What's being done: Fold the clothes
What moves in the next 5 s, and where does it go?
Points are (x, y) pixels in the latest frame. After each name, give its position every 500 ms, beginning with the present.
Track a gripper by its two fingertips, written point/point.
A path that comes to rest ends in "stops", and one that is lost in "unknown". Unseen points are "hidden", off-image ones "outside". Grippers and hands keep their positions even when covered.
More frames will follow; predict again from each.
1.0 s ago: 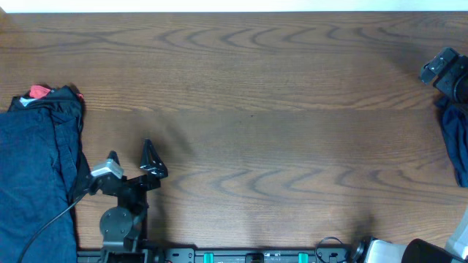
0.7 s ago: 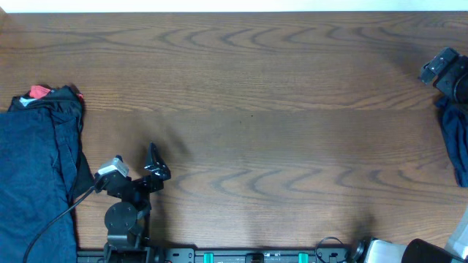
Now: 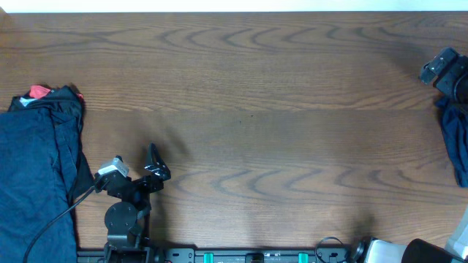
robot's right gripper: (425, 67)/(460, 95) (425, 67)/(460, 95) (434, 67)/outside outside/(463, 11) (408, 50)/(462, 63) (377, 115)/(424, 121) (354, 143)/(397, 141) (337, 151)/(376, 147) (327, 157)/(364, 151) stops

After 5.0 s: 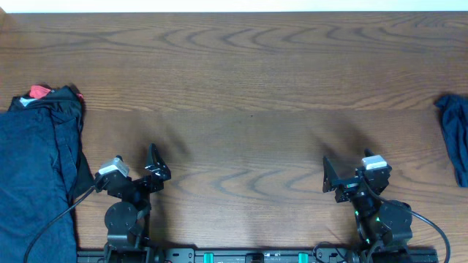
robot's left gripper: (122, 150)/(156, 141) (122, 150)/(156, 141) (119, 151)/(156, 143) (119, 151)/(158, 145) (113, 148)/(154, 142) stops

